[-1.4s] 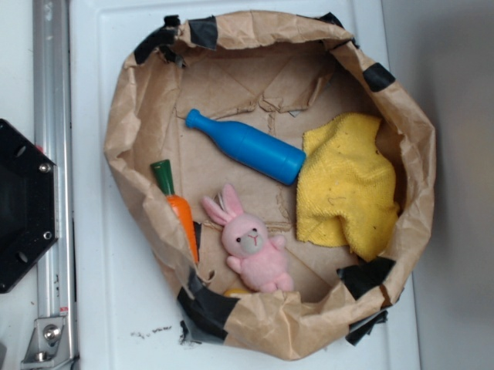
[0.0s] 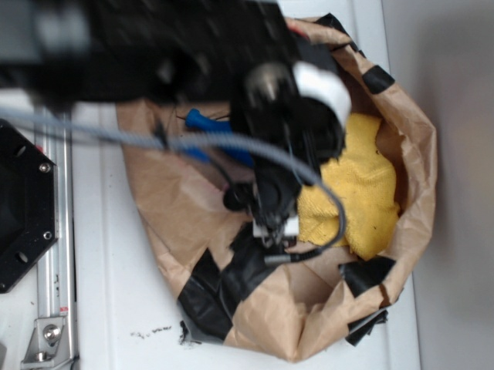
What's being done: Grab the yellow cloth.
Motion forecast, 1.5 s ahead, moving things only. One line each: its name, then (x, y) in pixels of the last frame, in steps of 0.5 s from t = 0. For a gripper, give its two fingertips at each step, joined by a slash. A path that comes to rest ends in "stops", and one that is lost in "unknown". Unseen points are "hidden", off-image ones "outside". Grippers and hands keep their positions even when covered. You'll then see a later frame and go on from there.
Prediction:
black robot gripper: (279, 207)/(292, 142) (304, 201)/(315, 135) (320, 209)/(327, 150) (335, 196)/(337, 172)

